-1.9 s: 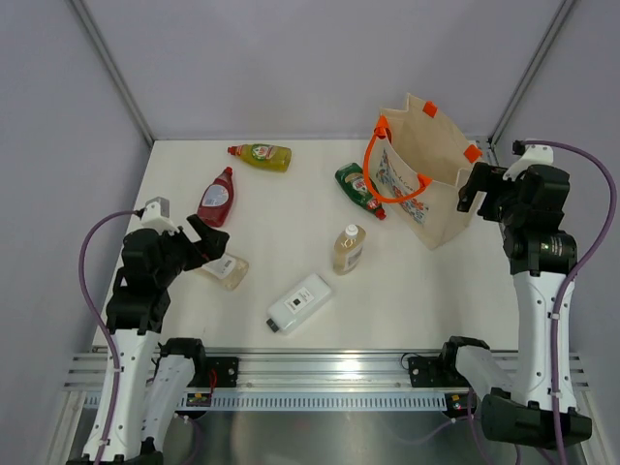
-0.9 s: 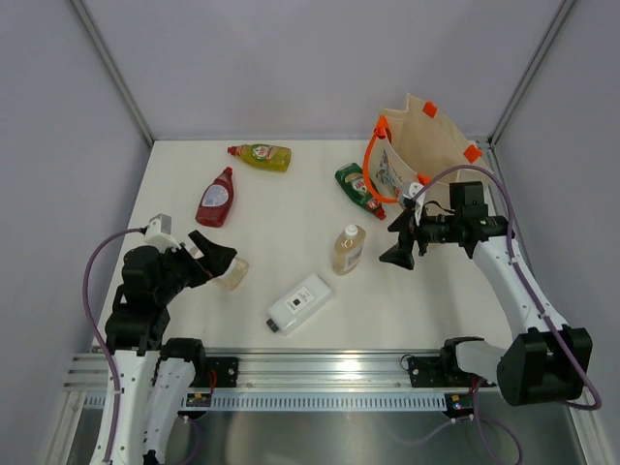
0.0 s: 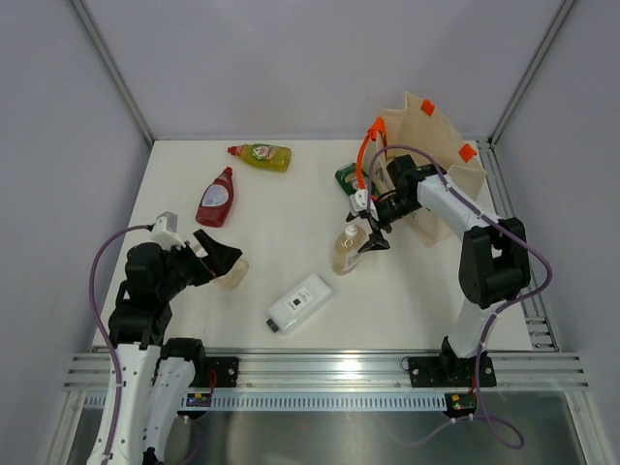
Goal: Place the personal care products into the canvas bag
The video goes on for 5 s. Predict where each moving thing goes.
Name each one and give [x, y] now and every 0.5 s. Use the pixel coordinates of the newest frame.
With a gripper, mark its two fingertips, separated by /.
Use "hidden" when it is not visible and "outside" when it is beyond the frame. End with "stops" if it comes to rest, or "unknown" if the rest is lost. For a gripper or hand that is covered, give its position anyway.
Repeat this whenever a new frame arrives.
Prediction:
clear amber bottle with white cap: [349, 249] [347, 249] [354, 255] [364, 247] [395, 199] [431, 141] hidden [453, 174] hidden hidden [453, 174]
white bottle with black cap: [299, 303] [299, 303] [299, 303] [299, 303] [299, 303] [299, 303] [299, 303] [299, 303] [299, 303] [299, 302] [308, 269]
canvas bag with orange handles: [423, 169] [418, 167] [422, 167] [423, 168] [424, 168] [424, 169] [430, 169] [435, 168] stops
robot's left gripper: [215, 260]/[239, 250] [216, 259]/[240, 248] [217, 257]/[241, 247] [220, 259]/[243, 249] [222, 258]/[245, 249] [222, 258]/[245, 249] [248, 270]/[276, 267] [277, 275]/[307, 289] [290, 291]/[316, 312] [299, 289]/[320, 302] [297, 249]/[316, 239]
robot's right gripper: [358, 252]/[347, 222] [351, 253]/[343, 234] [355, 259]/[351, 240] [362, 249]/[365, 231] [390, 156]/[402, 145] [428, 114]/[445, 107] [433, 162]/[451, 155] [432, 143]/[460, 133] [424, 168]/[448, 146] [410, 210]/[426, 193] [359, 245]/[379, 238]

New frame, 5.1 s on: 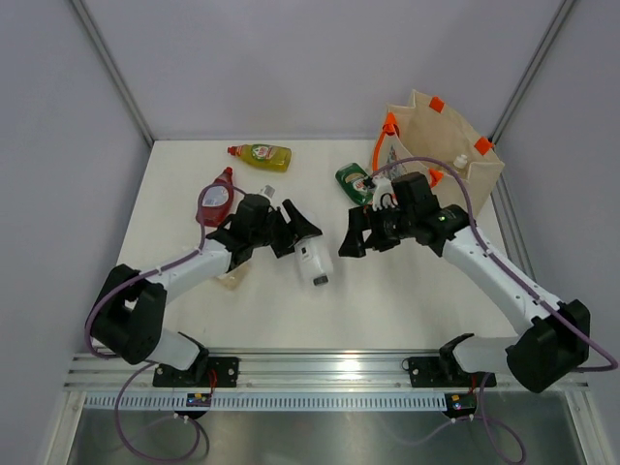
white bottle with black cap: [312, 257] [328, 248] [333, 243] [343, 220] [403, 127] hidden hidden hidden hidden hidden hidden
clear bottle with white label: [219, 266] [219, 266] [219, 266] [219, 266] [219, 266] [219, 266] [219, 266] [219, 266] [219, 266] [220, 264] [246, 270]
robot's left gripper: [304, 244]/[320, 232] [320, 238]/[330, 220] [324, 238]/[333, 216] [298, 215]/[312, 193] [237, 223]/[263, 208] [207, 259]/[235, 240] [211, 277]/[236, 253] [211, 278]/[235, 254] [206, 274]/[230, 252] [210, 270]/[229, 253] [248, 275]/[261, 253]
robot's right gripper: [341, 251]/[365, 244] [321, 246]/[345, 241] [323, 245]/[336, 242] [334, 236]/[343, 233] [409, 127]/[423, 123] [429, 150]/[444, 146] [413, 169]/[440, 157] [432, 136]/[462, 122] [406, 178]/[427, 160] [352, 234]/[363, 216] [304, 250]/[323, 248]

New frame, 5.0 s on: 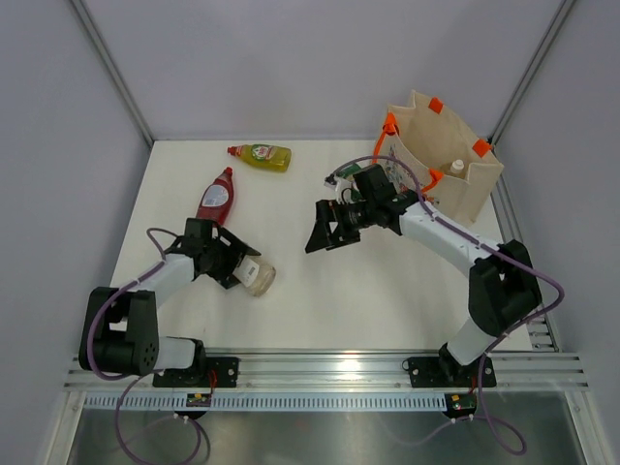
clear bottle with white label: [245, 270] [267, 261] [283, 254] [287, 240] [284, 235] [283, 232] [292, 218] [339, 168] [433, 92] [439, 148] hidden
robot's left gripper: [246, 275]/[258, 253] [276, 264]/[287, 241] [286, 259]/[294, 235] [284, 246]/[297, 219] [272, 233]/[289, 209] [256, 228]/[273, 204] [242, 220]/[260, 195] [216, 218]/[239, 196] [200, 232]/[227, 214] [182, 231]/[211, 213] [184, 216]/[215, 206]
robot's right gripper: [307, 250]/[326, 247] [281, 260]/[304, 257] [285, 258]/[297, 256] [291, 243]/[298, 246] [291, 238]/[295, 243] [295, 238]/[299, 243] [301, 232]/[302, 237] [349, 165]/[348, 170] [440, 97]/[446, 102] [439, 157]/[453, 157] [428, 147]/[456, 139]

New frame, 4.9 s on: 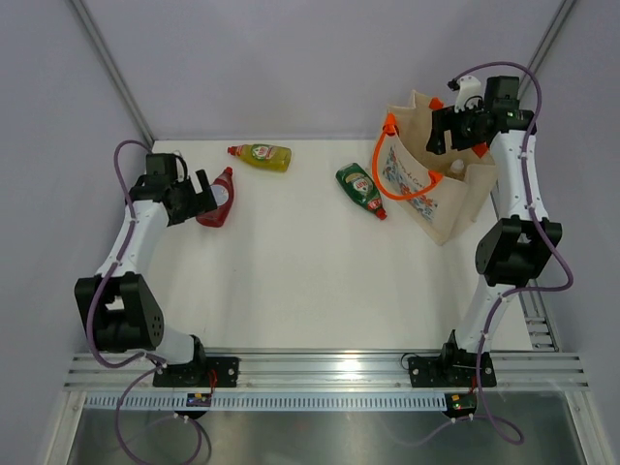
red dish soap bottle: [216, 200] [216, 200] [219, 200] [233, 204] [262, 229] [282, 222] [289, 210] [288, 212] [297, 197] [391, 95] [436, 135]
robot's left gripper: [184, 219]/[215, 207] [190, 196]/[219, 189] [204, 196]/[231, 189] [229, 200]/[236, 198] [266, 231]/[271, 226] [281, 213]/[283, 207] [293, 207]/[293, 201] [291, 199]/[292, 181] [249, 192]/[263, 176] [219, 210]/[240, 194] [211, 225]/[228, 204]
robot's right gripper: [427, 149]/[454, 141] [431, 137]/[458, 122] [407, 183]/[422, 166] [377, 200]/[386, 181] [321, 237]/[337, 232] [291, 231]/[307, 236] [281, 223]/[288, 230] [281, 224]/[284, 232] [291, 215]/[292, 220] [367, 124]/[372, 125] [429, 149]/[444, 146]

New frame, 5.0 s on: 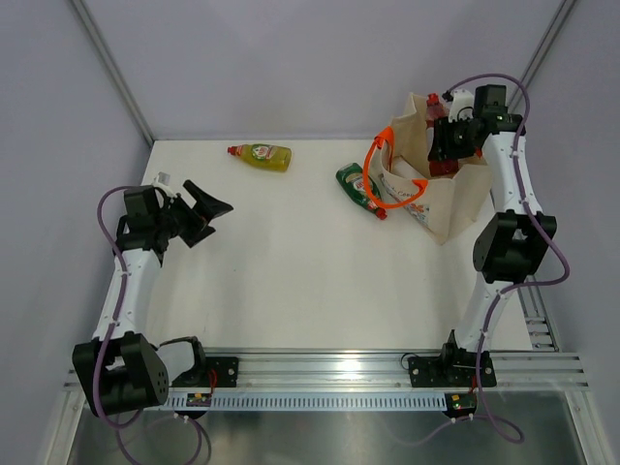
red dish soap bottle: [440, 139] [438, 155] [419, 168] stops
green dish soap bottle: [359, 189] [359, 189] [359, 189] [359, 189] [359, 189] [353, 198] [342, 210] [337, 215] [334, 219] [332, 220] [330, 223]
robot's left gripper: [214, 227]/[230, 206] [216, 227]/[232, 207] [209, 227]/[229, 210] [212, 241]/[231, 224] [215, 249]/[233, 231] [216, 248]/[233, 230] [220, 247]/[236, 228] [226, 253]/[240, 234] [227, 252]/[241, 233] stops
robot's right gripper: [430, 158]/[444, 155] [430, 160]/[459, 152] [389, 147]/[410, 122] [322, 204]/[341, 181] [350, 194]/[371, 175] [345, 205]/[360, 189] [325, 226]/[337, 216] [327, 224]/[340, 219] [327, 226]/[341, 223] [329, 227]/[337, 225] [330, 230]/[337, 229]

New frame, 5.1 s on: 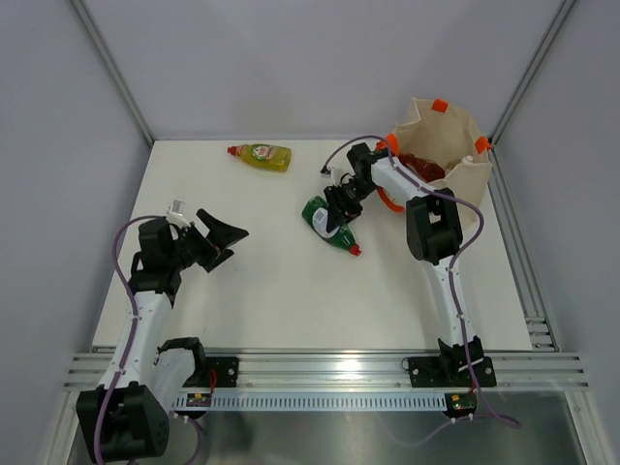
green dish soap bottle: [329, 224] [323, 223] [315, 217] [308, 201] [313, 164] [366, 133] [428, 119] [434, 126] [445, 134] [431, 141] [408, 160]
robot's left gripper: [233, 250]/[246, 232] [235, 249]/[248, 230] [238, 245]/[251, 227] [244, 245]/[256, 227] [245, 235]/[258, 219] [247, 234]/[260, 217] [249, 234]/[262, 217] [250, 235]/[263, 218] [251, 235]/[263, 217] [251, 227]/[266, 207] [250, 213]/[267, 187]
robot's right gripper: [328, 231]/[335, 230] [322, 228]/[328, 228] [316, 220]/[320, 222] [308, 203]/[312, 207] [310, 164]/[310, 171] [365, 131]/[363, 138] [437, 118]/[434, 125] [432, 134]/[435, 140] [444, 136]/[450, 141] [429, 140]/[438, 145] [426, 132]/[453, 140]

